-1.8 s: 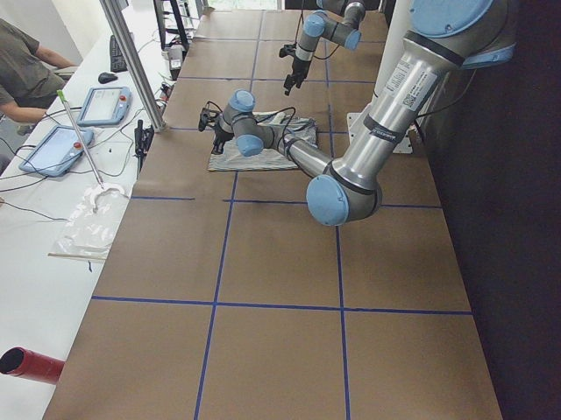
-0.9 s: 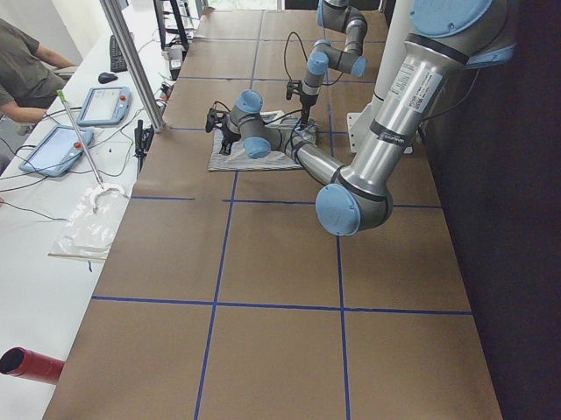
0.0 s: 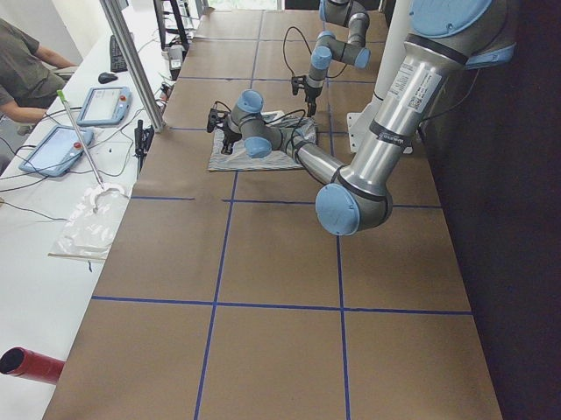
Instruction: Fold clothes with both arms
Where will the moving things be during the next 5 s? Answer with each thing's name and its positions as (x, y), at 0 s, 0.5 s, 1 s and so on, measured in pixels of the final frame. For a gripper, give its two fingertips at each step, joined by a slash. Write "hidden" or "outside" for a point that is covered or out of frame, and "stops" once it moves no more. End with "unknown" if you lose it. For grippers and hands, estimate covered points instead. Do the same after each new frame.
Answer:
robot's right gripper: (311, 115)/(308, 101) (308, 109)/(306, 95) (301, 124)/(297, 110) (302, 127)/(296, 113) (301, 124)/(295, 110) (300, 109)/(294, 96) (287, 114)/(281, 100) (279, 129)/(275, 115) (281, 128)/(277, 114) (283, 129)/(279, 115) (285, 129)/(282, 115)

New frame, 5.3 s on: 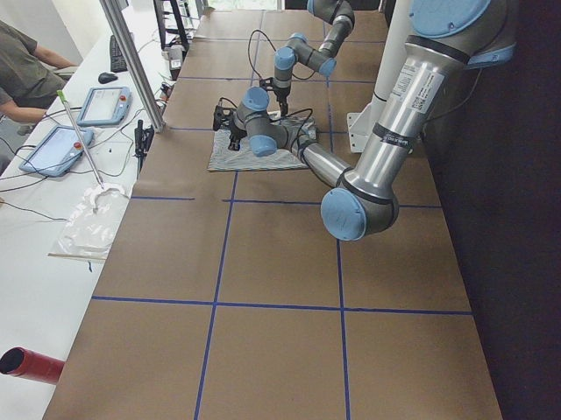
robot's left gripper: (231, 150)/(232, 140) (231, 147)/(232, 137) (231, 145)/(233, 135) (232, 145)/(233, 135) (232, 145)/(233, 135) (232, 145)/(233, 135) (232, 145)/(233, 135) (232, 144)/(233, 134) (232, 144)/(233, 134) (263, 137)/(262, 126) (301, 149)/(296, 137)
robot's right gripper: (284, 116)/(280, 102) (285, 103)/(282, 89) (292, 115)/(297, 105) (301, 122)/(308, 115) (303, 123)/(310, 117) (302, 125)/(310, 119) (305, 126)/(309, 122) (306, 126)/(308, 124) (306, 125)/(307, 124) (308, 122)/(308, 121) (310, 118)/(310, 117)

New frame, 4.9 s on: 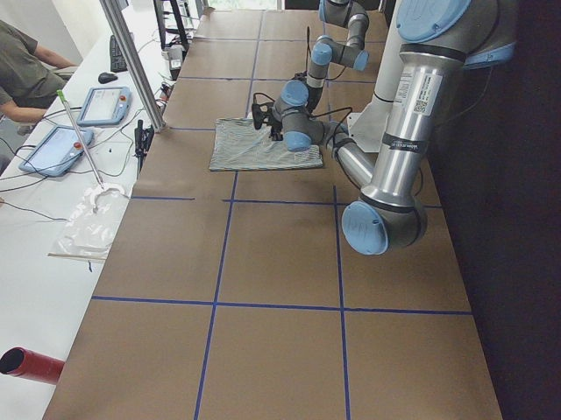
striped shirt: (266, 143) (268, 141) (268, 141) (268, 141) (268, 141) (268, 140) (265, 139) (261, 138) (256, 138) (251, 138) (249, 140)
robot's left gripper: (294, 145)/(290, 133) (316, 161)/(311, 149) (323, 165)/(318, 155) (325, 165)/(320, 156) (326, 165)/(323, 159) (325, 156)/(324, 156) (322, 127)/(322, 127) (280, 121)/(280, 121) (257, 135)/(257, 135) (230, 152)/(230, 151) (205, 163)/(205, 157)
robot's right gripper: (309, 118)/(310, 117) (310, 118)/(311, 117) (310, 118)/(311, 117) (310, 118)/(311, 117) (310, 118)/(311, 117) (311, 117)/(311, 116) (311, 104)/(312, 103) (274, 100)/(275, 100) (249, 108)/(250, 108) (229, 116)/(234, 116) (210, 106)/(225, 107)

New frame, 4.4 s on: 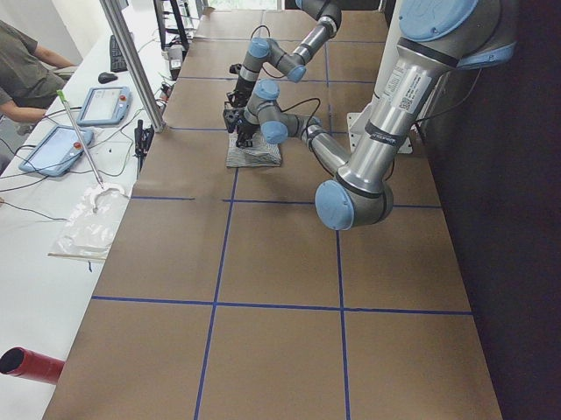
robot's left gripper: (233, 150)/(233, 149) (206, 163)/(206, 158) (203, 168)/(204, 161) (189, 199)/(193, 190) (157, 240)/(166, 231) (172, 263)/(182, 248) (203, 290)/(217, 262) (239, 296)/(250, 267) (253, 288)/(264, 259) (258, 290)/(268, 261) (259, 290)/(269, 261)
robot's right gripper: (232, 116)/(235, 116) (211, 107)/(225, 108) (216, 93)/(231, 91) (229, 58)/(237, 53) (245, 26)/(246, 20) (253, 18)/(252, 11) (261, 18)/(260, 11) (269, 19)/(268, 11) (272, 20)/(271, 13) (274, 21)/(273, 15) (276, 15)/(275, 8)

